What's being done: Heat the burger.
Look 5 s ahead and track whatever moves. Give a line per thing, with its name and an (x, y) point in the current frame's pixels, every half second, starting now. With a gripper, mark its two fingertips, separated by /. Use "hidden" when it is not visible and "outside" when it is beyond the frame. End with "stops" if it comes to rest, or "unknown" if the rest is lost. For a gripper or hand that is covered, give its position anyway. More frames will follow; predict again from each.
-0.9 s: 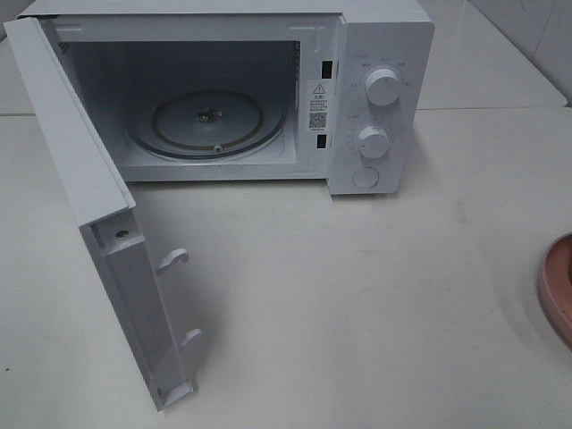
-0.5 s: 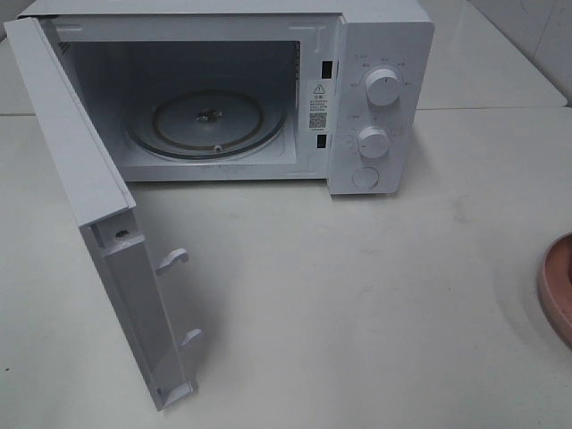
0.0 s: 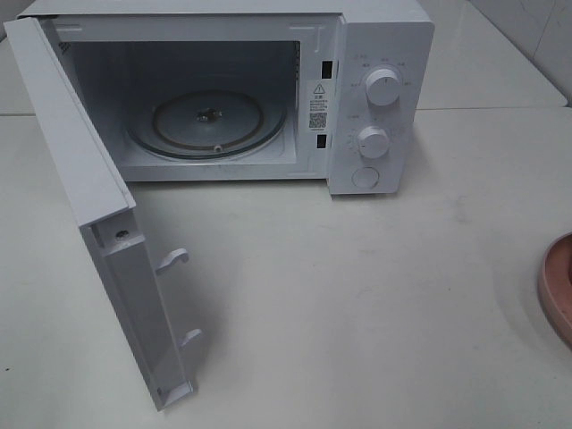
white microwave door: (93, 192) (93, 192) (93, 192) (93, 192) (97, 191) (119, 183) (141, 175) (159, 158) (174, 134) (189, 111) (189, 111)
black robot gripper: outside outside outside outside outside outside (110, 136)/(113, 144) (139, 122)/(143, 128) (189, 99)/(194, 102) (238, 76)/(245, 76) (255, 77)/(263, 77)

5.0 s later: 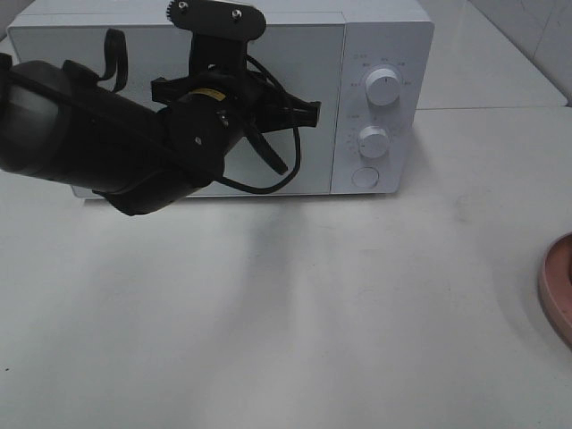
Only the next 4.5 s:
black robot gripper: (255, 77)/(263, 77) (272, 136)/(281, 138) (284, 185)/(289, 189) (179, 182)/(182, 188) outside outside outside outside outside outside

